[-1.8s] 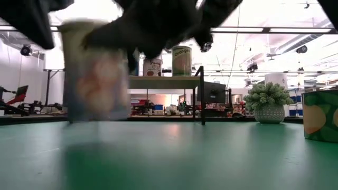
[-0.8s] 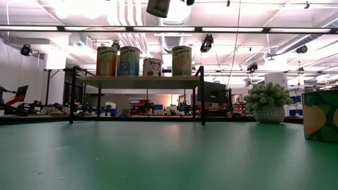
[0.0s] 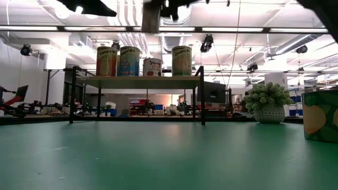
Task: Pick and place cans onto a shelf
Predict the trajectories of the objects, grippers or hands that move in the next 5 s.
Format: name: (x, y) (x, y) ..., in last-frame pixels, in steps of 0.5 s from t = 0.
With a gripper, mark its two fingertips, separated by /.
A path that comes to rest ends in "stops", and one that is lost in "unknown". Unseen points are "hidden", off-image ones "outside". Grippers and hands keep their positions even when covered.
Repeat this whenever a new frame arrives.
blue-grey fruit can: (151, 18) (147, 47) (146, 60) (145, 67) (145, 67) (145, 67) (137, 67) stops
robot's left gripper: (115, 14)/(115, 14) (111, 16)/(111, 16) (101, 14)/(101, 14) (101, 15)/(101, 15) (101, 15)/(101, 15) (101, 15)/(101, 15) (101, 15)/(101, 15) (101, 15)/(101, 15) (112, 8)/(112, 8) (90, 31)/(90, 31) outside
robot's right gripper: (145, 5)/(150, 14) (142, 41)/(148, 46) (139, 53)/(144, 58) (138, 56)/(144, 63) (147, 39)/(152, 46) (157, 63)/(158, 64) (148, 58)/(148, 58) (150, 57)/(150, 57) (151, 14)/(151, 14) (176, 15)/(176, 15) (178, 12)/(178, 12)

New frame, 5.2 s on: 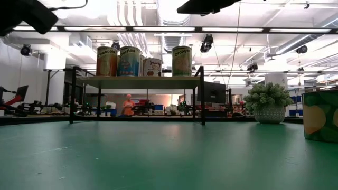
orange-red can: hidden hidden hidden hidden hidden (83, 18) (144, 1) (153, 21) (159, 42) (164, 64) (166, 66)
robot's left gripper: outside outside outside outside outside (68, 15)/outside outside (145, 9)/(151, 10) (156, 37)/(162, 38) (159, 52)/(164, 54) (161, 56)/(166, 59)
robot's right gripper: (178, 11)/(178, 11) (181, 18)/(181, 18) (181, 18)/(181, 18) (182, 19)/(182, 19) (182, 19)/(182, 19) (198, 11)/(198, 11) (207, 5)/(207, 5) (209, 7)/(209, 7) (210, 10)/(210, 10) stops

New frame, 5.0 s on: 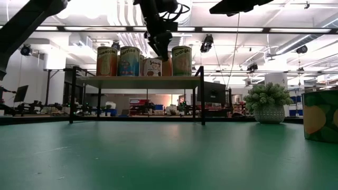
orange-red can: (166, 66) (167, 67) (167, 67) (167, 67) (167, 67) (170, 67) (170, 66) (170, 66) (170, 66) (170, 66) (174, 66)
robot's left gripper: (161, 56)/(166, 59) (164, 56)/(169, 58) (164, 57)/(170, 58) (164, 57)/(170, 58) (164, 57)/(170, 58) (164, 56)/(170, 58) (167, 36)/(172, 29) (159, 18)/(163, 7) (143, 9)/outside (139, 12)/outside (139, 13)/outside
robot's right gripper: (210, 10)/(210, 10) (210, 10)/(210, 10) (210, 10)/(210, 10) (210, 10)/(210, 10) (210, 10)/(210, 10) (210, 10)/(210, 10) (211, 12)/(211, 12) (203, 12)/(203, 12) (176, 32)/(176, 32) (167, 51)/(167, 51) (171, 59)/(171, 59)

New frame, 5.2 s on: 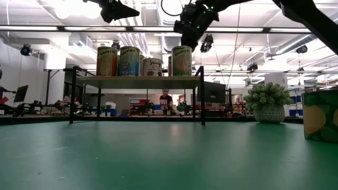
robot's left gripper: (139, 13)/outside (139, 12)/outside (139, 13)/outside (139, 13)/outside (139, 13)/outside (139, 12)/outside (131, 4)/outside outside (127, 0)/outside (127, 0)/outside (129, 7)/outside
robot's right gripper: (176, 59)/(176, 59) (179, 58)/(179, 58) (180, 58)/(180, 58) (180, 58)/(180, 58) (180, 58)/(180, 58) (179, 45)/(179, 45) outside (234, 14)/(234, 14) (311, 51)/(311, 51) (319, 62)/(315, 66) outside/(321, 79)

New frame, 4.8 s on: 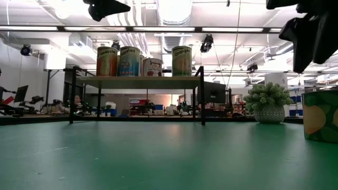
short green can with yellow fruit: (330, 116) (330, 116) (330, 116) (287, 73) (217, 24) (166, 1) (152, 17) (152, 36) (156, 47) (155, 53) (153, 58)
robot's left gripper: (129, 7)/outside (129, 7)/outside (129, 7)/outside (129, 12)/(125, 1) (118, 15)/(112, 8) (115, 13)/(110, 5) stops
robot's right gripper: (325, 59)/(305, 69) outside/(329, 91) outside/(330, 105) (333, 68)/(305, 80) (224, 4)/(221, 25) outside (151, 7)/(155, 10) (156, 47)/(161, 47) (160, 40)/(161, 41) (160, 50)/(158, 53) (156, 58)/(156, 59)

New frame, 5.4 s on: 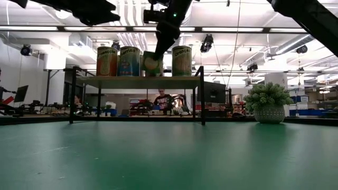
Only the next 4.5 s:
robot's left gripper: (119, 17)/(114, 8) (131, 42)/(130, 38) (135, 52)/(134, 49) (134, 48)/(133, 45) (121, 20)/(117, 15) outside (92, 7)/outside (90, 11)/(86, 5) (90, 26)/(87, 22) (89, 24)/(89, 24)
robot's right gripper: (156, 59)/(157, 58) (155, 59)/(156, 58) (153, 58)/(154, 57) (153, 59)/(155, 57) (158, 33)/(157, 39) (165, 4)/(159, 15) (205, 8)/(195, 18) outside/(235, 2) (262, 12)/(253, 19) (270, 19)/(262, 25)

